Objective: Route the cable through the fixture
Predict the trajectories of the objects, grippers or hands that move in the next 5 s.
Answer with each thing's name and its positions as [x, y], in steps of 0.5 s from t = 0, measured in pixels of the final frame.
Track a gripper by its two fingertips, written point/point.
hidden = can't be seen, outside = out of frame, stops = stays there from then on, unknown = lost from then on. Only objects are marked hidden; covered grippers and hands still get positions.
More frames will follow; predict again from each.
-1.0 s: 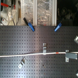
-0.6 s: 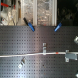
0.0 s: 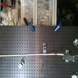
white cable with red mark: [38, 54] [32, 54] [29, 54] [27, 54] [25, 54] [25, 54] [26, 55] [27, 55] [27, 55] [26, 56] [26, 56]
robot's right gripper: [77, 56]/[77, 55] [72, 56]/[72, 55] [68, 56]/[68, 55] [66, 55]/[66, 54] [64, 55]/[64, 54] [61, 56]/[61, 55] [58, 58]/[58, 57] [57, 59]/[57, 58] [54, 59]/[54, 59] [55, 58]/[55, 57] [55, 60]/[55, 59]

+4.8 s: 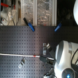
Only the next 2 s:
robot's right gripper: [55, 59]/[55, 58] [55, 59]/[55, 59] [54, 57]/[54, 56] [54, 60]/[54, 59] [55, 59]/[55, 58]

